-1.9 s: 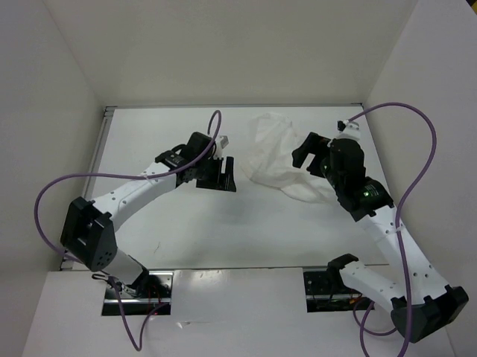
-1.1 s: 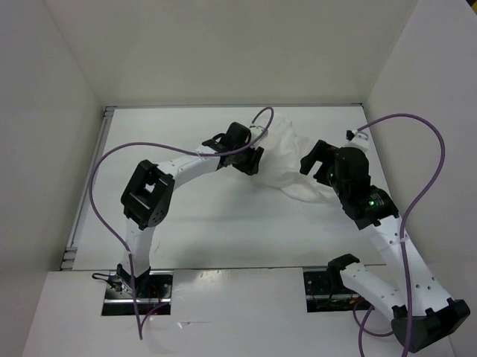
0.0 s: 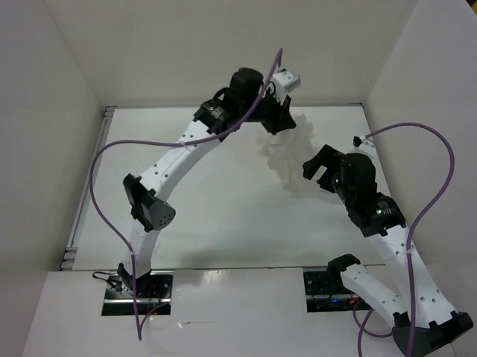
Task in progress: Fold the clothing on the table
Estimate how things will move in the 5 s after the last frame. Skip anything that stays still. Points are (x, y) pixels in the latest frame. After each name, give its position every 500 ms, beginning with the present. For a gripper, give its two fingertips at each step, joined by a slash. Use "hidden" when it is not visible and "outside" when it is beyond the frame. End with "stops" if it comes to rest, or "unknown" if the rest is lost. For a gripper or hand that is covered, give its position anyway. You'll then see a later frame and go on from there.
white cloth garment: (291, 152) (262, 169) (253, 178) (248, 184) (251, 184) (259, 189) (265, 193) (265, 193) (257, 179) (250, 167) (251, 167)
robot's left gripper: (295, 123)/(295, 123) (245, 107)/(245, 107) (210, 171)/(210, 171) (209, 179)/(209, 179) (209, 179)/(209, 179) (210, 179)/(210, 179) (209, 184)/(209, 184) stops
robot's right gripper: (306, 163)/(329, 174) (308, 164)/(329, 176) (275, 178)/(294, 184) (234, 178)/(253, 178) (237, 187)/(241, 187) (284, 172)/(284, 172) (302, 181)/(305, 182) (289, 216)/(289, 216) (280, 154)/(280, 154) (279, 159)/(291, 164) (274, 191)/(284, 197)

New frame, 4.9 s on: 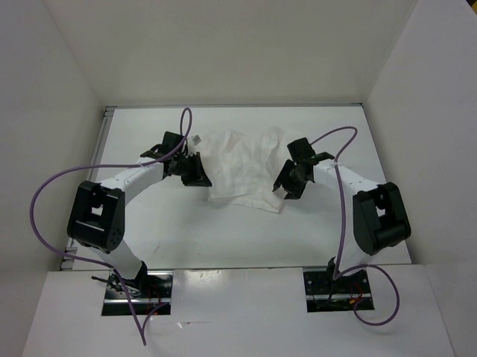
white cloth garment: (250, 167) (251, 166) (251, 166) (253, 168) (252, 167) (251, 151) (250, 134) (252, 109) (254, 84) (257, 132) (259, 164)
robot's left gripper: (211, 184)/(211, 184) (211, 184)/(211, 184) (210, 184)/(210, 184) (206, 195)/(206, 195) (207, 189)/(207, 189) (195, 79)/(195, 79) (192, 115)/(192, 115) (199, 115)/(199, 115) (189, 81)/(189, 81) (185, 215)/(190, 208) (192, 171)/(197, 166)
robot's right gripper: (274, 191)/(284, 197) (274, 198)/(283, 204) (286, 202)/(286, 202) (298, 198)/(298, 198) (298, 189)/(298, 189) (310, 90)/(310, 90) (313, 127)/(313, 127) (299, 118)/(299, 118) (310, 93)/(310, 93) (295, 206)/(304, 211) (299, 169)/(309, 174)

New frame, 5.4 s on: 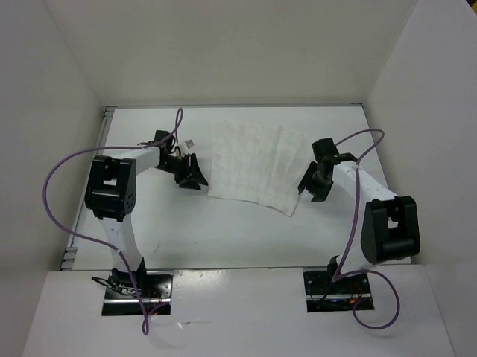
white cloth garment: (259, 164) (259, 164) (259, 164) (259, 164) (253, 161) (244, 162) (244, 176) (242, 172) (236, 166) stops
robot's left gripper: (201, 188)/(207, 184) (208, 196)/(213, 193) (212, 196)/(212, 196) (211, 197)/(211, 197) (208, 173)/(208, 173) (200, 197)/(200, 197) (191, 189)/(191, 189) (201, 162)/(201, 162) (191, 145)/(196, 140) (189, 134)/(189, 134) (190, 158)/(195, 155)
robot's right gripper: (300, 193)/(311, 199) (301, 193)/(311, 200) (294, 204)/(304, 210) (290, 208)/(296, 212) (289, 179)/(289, 179) (287, 199)/(287, 199) (289, 194)/(289, 194) (288, 170)/(288, 170) (288, 142)/(297, 147) (281, 144)/(294, 152) (277, 170)/(292, 178)

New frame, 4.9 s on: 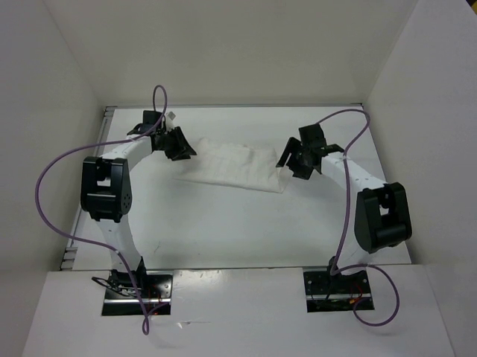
white cloth garment: (236, 165) (236, 165) (236, 166) (238, 166) (239, 167) (253, 165) (249, 162) (246, 161) (241, 161) (237, 159) (232, 158)
robot's left gripper: (191, 156)/(196, 153) (193, 169)/(198, 166) (200, 171)/(205, 169) (222, 169)/(223, 168) (237, 187)/(237, 187) (259, 187)/(259, 187) (225, 162)/(232, 161) (195, 168)/(200, 167) (207, 169)/(212, 169) stops
robot's right gripper: (278, 166)/(293, 174) (274, 175)/(289, 183) (272, 173)/(272, 173) (276, 177)/(276, 177) (277, 177)/(277, 177) (280, 160)/(280, 160) (280, 159)/(280, 159) (278, 159)/(278, 159) (250, 151)/(250, 151) (220, 146)/(220, 146) (217, 153)/(221, 153)

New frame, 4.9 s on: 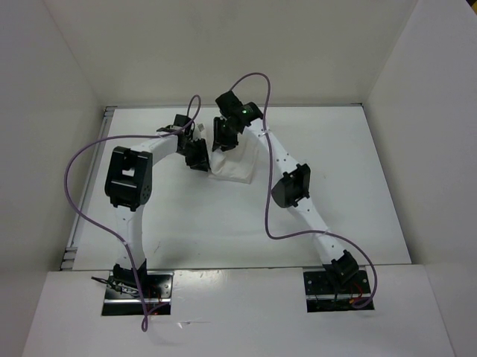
robot's left gripper: (208, 170)/(211, 169) (205, 170)/(209, 168) (193, 160)/(199, 158) (199, 159)/(207, 154) (210, 150)/(220, 143) (221, 163)/(221, 163) (223, 141)/(223, 141) (227, 134)/(227, 134) (227, 136)/(227, 136) (227, 140)/(227, 140) (227, 146)/(227, 146)
robot's right gripper: (213, 151)/(219, 152) (234, 149)/(246, 148) (259, 171)/(274, 170) (247, 165)/(261, 166) (250, 173)/(264, 174) (256, 168)/(265, 169) (251, 173)/(251, 173) (239, 169)/(251, 171) (239, 164)/(253, 166) (240, 175)/(240, 175) (247, 178)/(247, 178)

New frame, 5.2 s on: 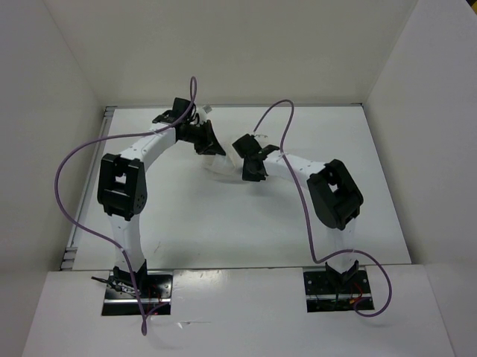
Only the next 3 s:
robot's left gripper: (226, 154)/(226, 154) (219, 184)/(222, 182) (212, 177)/(221, 173) (207, 189)/(215, 184) (211, 197)/(218, 192) (197, 167)/(205, 164) (193, 185)/(202, 181)
robot's right gripper: (252, 179)/(252, 179) (270, 179)/(270, 179) (255, 150)/(264, 152) (242, 167)/(246, 167) (247, 163)/(252, 164) (273, 134)/(291, 139) (284, 171)/(303, 179)

